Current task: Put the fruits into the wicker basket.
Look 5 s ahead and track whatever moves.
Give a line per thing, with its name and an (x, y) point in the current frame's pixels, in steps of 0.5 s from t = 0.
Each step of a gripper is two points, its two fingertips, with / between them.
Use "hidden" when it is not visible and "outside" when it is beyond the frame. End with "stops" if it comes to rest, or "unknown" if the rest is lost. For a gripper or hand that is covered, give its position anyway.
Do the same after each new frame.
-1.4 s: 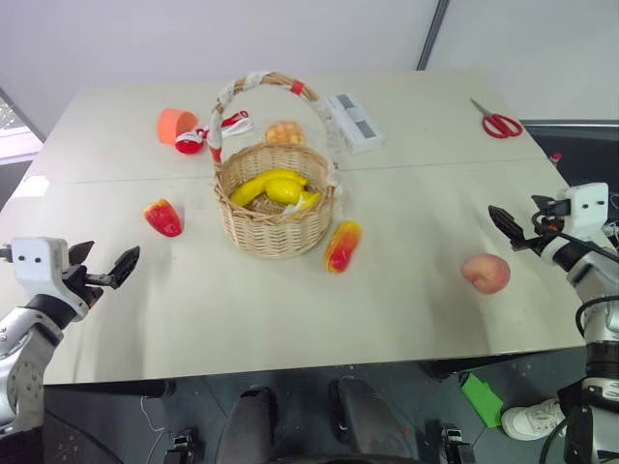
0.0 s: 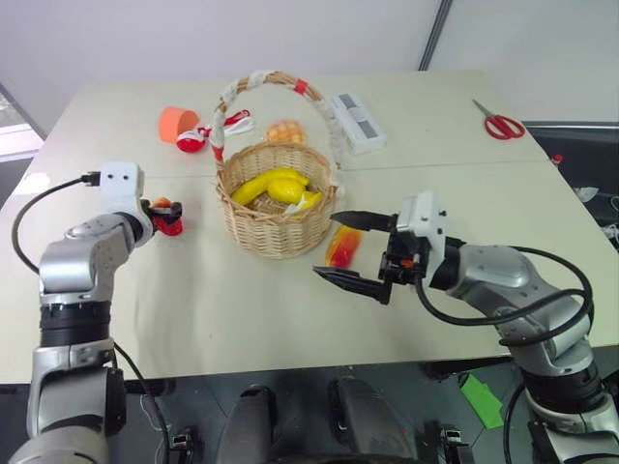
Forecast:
red and yellow mango: (162, 218) (157, 211) (249, 176) (256, 199) (253, 212) (253, 214) (246, 216) (249, 214) (261, 210) hidden (251, 214)
red and yellow mango: (342, 246) (342, 246) (342, 246) (342, 246) (341, 246) (369, 235) (373, 227) (280, 158) (284, 200) (275, 201) (274, 201)
pink peach: hidden hidden hidden hidden (486, 274) (486, 274) (486, 274) hidden (486, 274) (486, 274) (466, 260)
left gripper: (145, 200)/(181, 205) (140, 201)/(170, 205) (234, 157)/(266, 174) (264, 146)/(295, 176) (246, 168)/(274, 205) (230, 195)/(255, 232) (217, 223)/(240, 258) (228, 220)/(253, 256) (272, 224)/(294, 265) (339, 250)/(352, 300) (318, 250)/(334, 295)
right gripper: (312, 268)/(330, 217) (310, 264)/(327, 213) (316, 255)/(335, 210) (337, 234)/(365, 203) (332, 236)/(353, 231) (356, 233)/(377, 228) (364, 239)/(381, 218) (277, 180)/(295, 159) (332, 218)/(353, 165) (455, 271)/(486, 243) (459, 267)/(483, 250)

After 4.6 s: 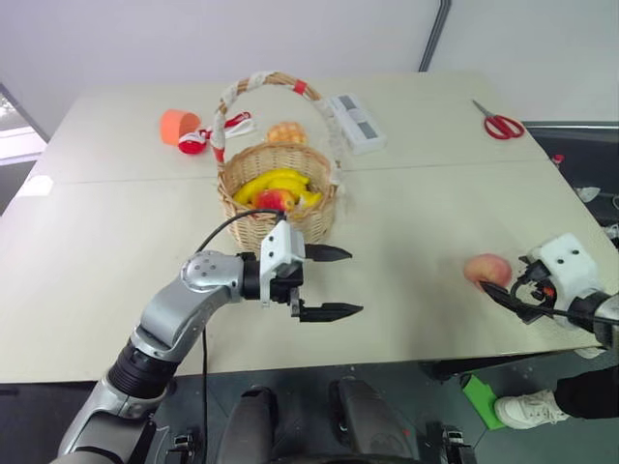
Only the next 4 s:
red and yellow mango: (274, 201) (274, 201) (274, 201) (273, 201) (270, 202) (299, 196) (412, 176) (458, 168) (454, 167)
pink peach: (486, 274) (460, 256) (276, 176) (285, 163) (252, 171) (284, 166) (411, 151) (460, 145) (455, 144)
wicker basket: (277, 188) (277, 188) (277, 188) (277, 188) (278, 188) (306, 184) (426, 171) (473, 165) (468, 162)
left gripper: (353, 255)/(364, 307) (309, 248)/(326, 292) (247, 234)/(271, 267) (252, 223)/(279, 257) (253, 199)/(283, 231) (256, 205)/(286, 236) (272, 199)/(300, 230) (243, 210)/(274, 235) (198, 228)/(231, 246)
right gripper: (480, 281)/(513, 258) (454, 264)/(476, 247) (273, 188)/(292, 162) (282, 187)/(311, 150) (320, 179)/(350, 162) (352, 161)/(369, 160) (468, 161)/(484, 165) (470, 193)/(492, 187) (394, 235)/(425, 210)

